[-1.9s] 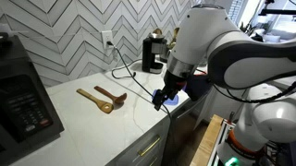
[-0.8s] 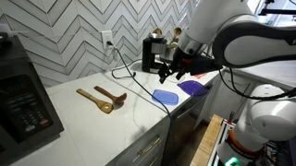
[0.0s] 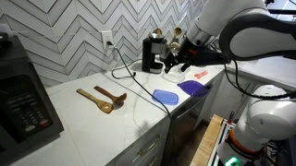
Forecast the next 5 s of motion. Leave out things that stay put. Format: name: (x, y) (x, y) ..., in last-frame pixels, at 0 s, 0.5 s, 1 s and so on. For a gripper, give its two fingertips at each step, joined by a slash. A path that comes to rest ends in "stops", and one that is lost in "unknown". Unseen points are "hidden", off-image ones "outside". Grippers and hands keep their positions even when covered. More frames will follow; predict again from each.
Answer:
gripper: (181, 71)/(166, 72) (181, 70)/(166, 72) (191, 68)/(177, 68) (201, 67)/(187, 67) (206, 66)/(193, 66) (208, 67)/(195, 67) (209, 70)/(196, 69) (209, 73)/(197, 72) (208, 75)/(197, 73) (207, 76)/(197, 73) (203, 75)/(198, 74)

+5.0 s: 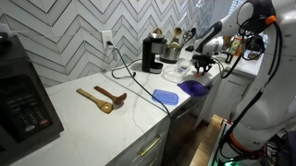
pink plastic measuring spoons: (200, 74) (202, 74) (203, 75) (203, 75) (203, 75) (202, 75) (202, 74) (203, 71) (202, 63) (191, 59) (180, 63)
gripper: (203, 75)/(198, 74) (203, 75)/(200, 74) (207, 69)/(203, 69) (207, 69)/(202, 68) (208, 74)/(198, 72) (205, 76)/(197, 74) (203, 75)/(201, 74) (205, 74)/(203, 74) (204, 65)/(202, 65) (194, 60)/(192, 60) (182, 64)/(181, 64)

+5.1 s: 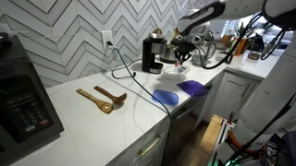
pink plastic measuring spoons: (179, 64) (175, 70) (174, 71) (173, 73) (173, 74) (173, 74) (173, 74) (173, 72) (174, 71) (175, 70) (176, 69)
gripper: (181, 65)/(180, 65) (176, 71)/(175, 70) (176, 72)/(174, 72) (179, 72)/(173, 70) (180, 73)/(171, 69) (178, 75)/(169, 72) (175, 77)/(171, 75) (174, 75)/(172, 74) (176, 73)/(174, 73) (177, 72)/(175, 71) (178, 70)/(177, 69)

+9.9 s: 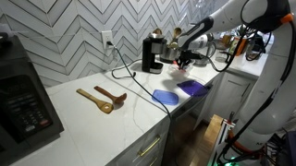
gripper: (181, 69)/(180, 69) (184, 68)/(177, 68) (187, 66)/(177, 66) (184, 66)/(175, 66) (182, 66)/(173, 68) (182, 66)/(175, 68) (180, 68)/(175, 69) (178, 68)/(177, 68) (180, 66)/(178, 66) stops

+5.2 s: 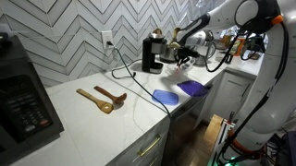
gripper: (179, 66)/(177, 66) (178, 67)/(176, 67) (177, 69)/(176, 68) (177, 69)/(176, 68) (179, 67)/(173, 64) (184, 65)/(174, 61) (195, 67)/(183, 66) (204, 77)/(193, 75) (205, 78)/(194, 76) (209, 86)/(200, 84) (209, 91)/(201, 87)

